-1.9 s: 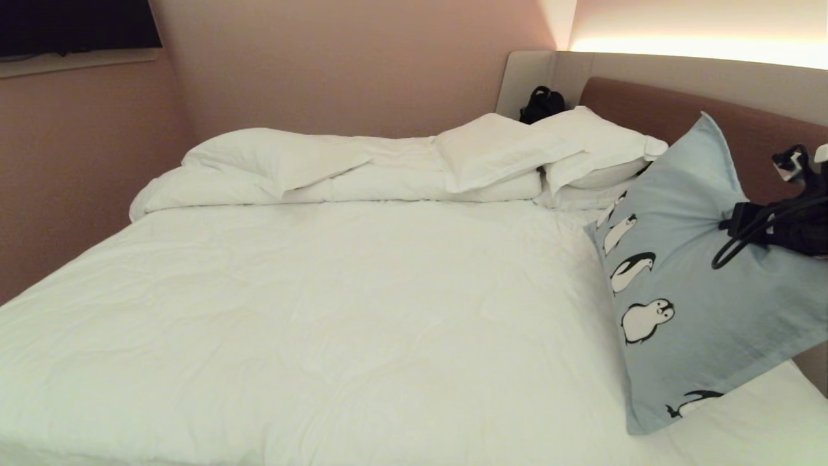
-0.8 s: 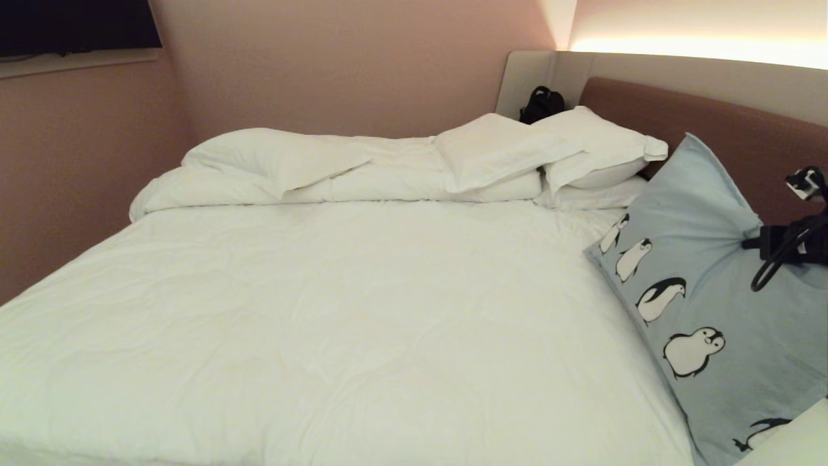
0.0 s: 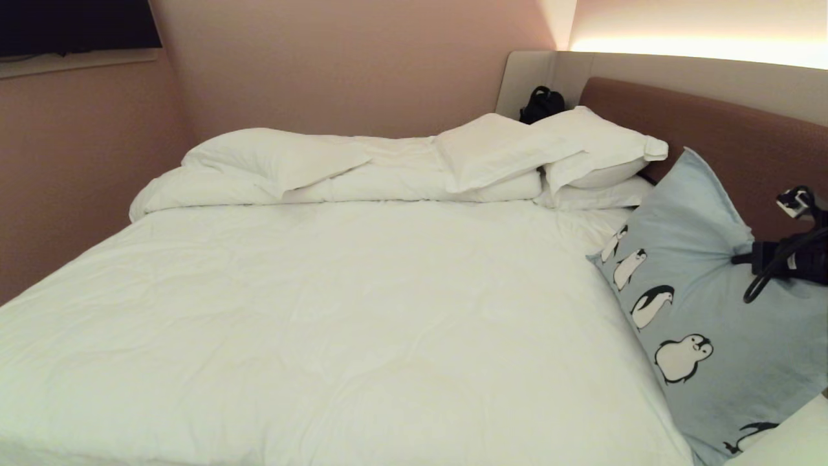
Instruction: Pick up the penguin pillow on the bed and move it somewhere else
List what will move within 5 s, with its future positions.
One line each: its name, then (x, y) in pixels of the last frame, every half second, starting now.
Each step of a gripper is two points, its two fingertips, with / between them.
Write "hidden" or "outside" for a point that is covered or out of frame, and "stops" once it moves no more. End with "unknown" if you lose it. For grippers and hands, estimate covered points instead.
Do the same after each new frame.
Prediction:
blue penguin pillow: (719, 311) (714, 294) (711, 301) (706, 310) (704, 312) (707, 311) (710, 311) (714, 313) (720, 319) stops
robot's right gripper: (723, 252)/(723, 252) (731, 229)/(731, 229) (726, 233)/(726, 233) (712, 250)/(713, 250) (703, 261)/(703, 261) (703, 268)/(703, 268) (694, 264)/(721, 265) (716, 236)/(758, 237) (726, 219)/(776, 219) (714, 244)/(763, 246) (724, 252)/(740, 253)

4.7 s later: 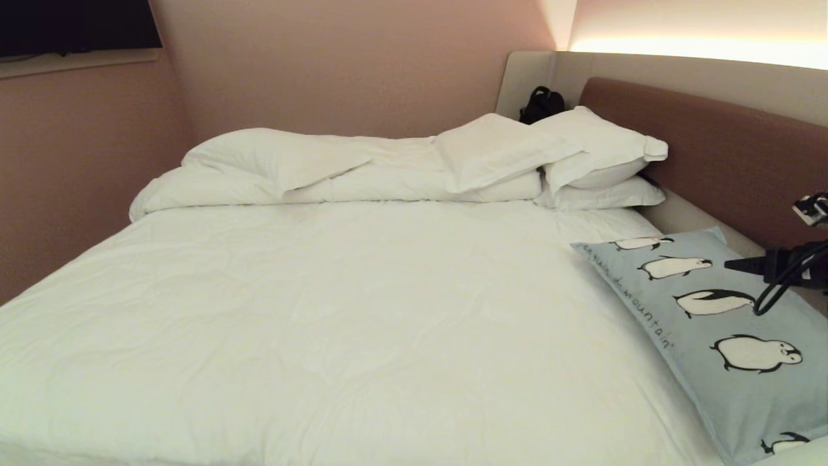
robot's right gripper: (717, 256)/(749, 258) (714, 243)/(714, 243) (639, 247)/(639, 247) (632, 252)/(632, 252) (729, 272)/(730, 272) outside outside outside outside outside outside

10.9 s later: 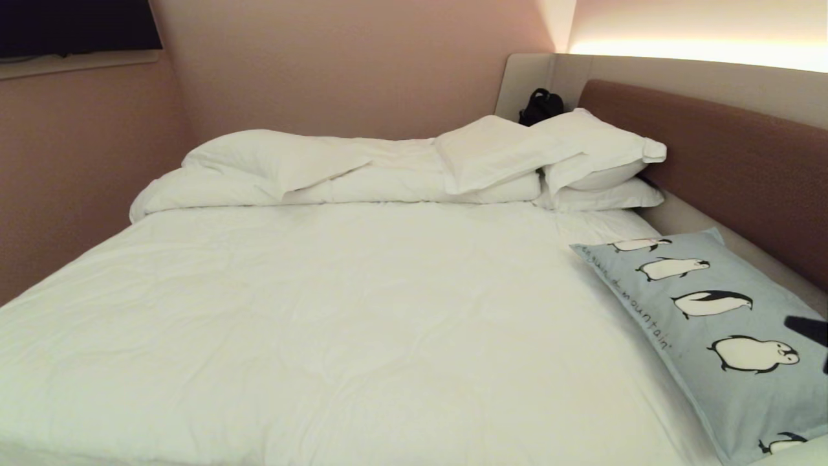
robot's right gripper: (776, 317)/(776, 317) (693, 230)/(693, 230) (685, 238)/(686, 238) (730, 280)/(730, 280) (758, 321)/(758, 321) (774, 311)/(796, 329) (805, 320)/outside outside outside outside outside

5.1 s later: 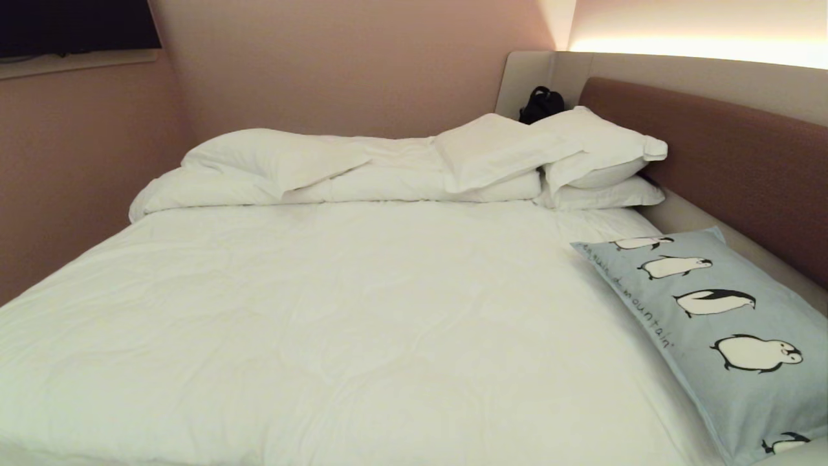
blue penguin pillow: (724, 324) (724, 324) (724, 324) (723, 322) (721, 321) (711, 311) (693, 281) (701, 260) (730, 273) (751, 277) (756, 263)
robot's right gripper: outside outside outside outside (821, 355)/(822, 355) (820, 311)/(820, 311) (786, 232)/(787, 232) (782, 168)/(782, 168) (810, 106)/(810, 106) (826, 56)/(826, 56) outside

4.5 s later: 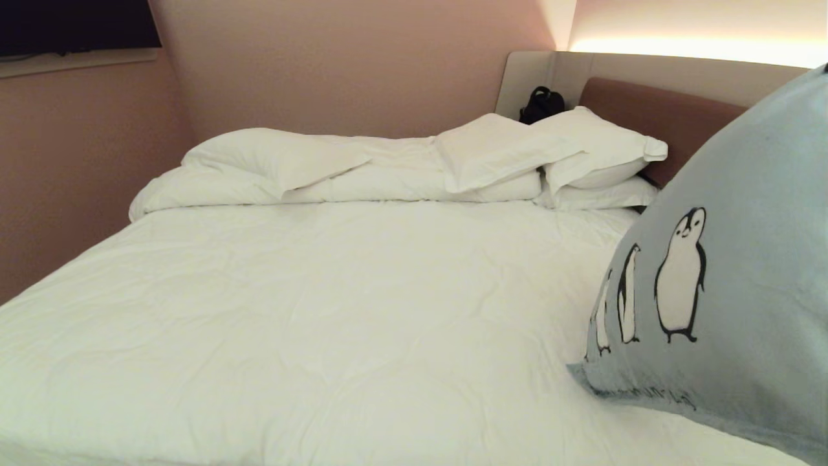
blue penguin pillow: (750, 278) (755, 264) (748, 247) (727, 210) (675, 188) (668, 185) (655, 184) (673, 189) (658, 187) (644, 186) (630, 183)
robot's right gripper: (825, 59)/(825, 59) outside outside outside (727, 12)/(727, 12) (726, 6)/(727, 6) (717, 6)/(718, 6) (708, 9)/(708, 9) (699, 11)/(700, 11) (677, 15)/(677, 15) (659, 11)/(659, 11)

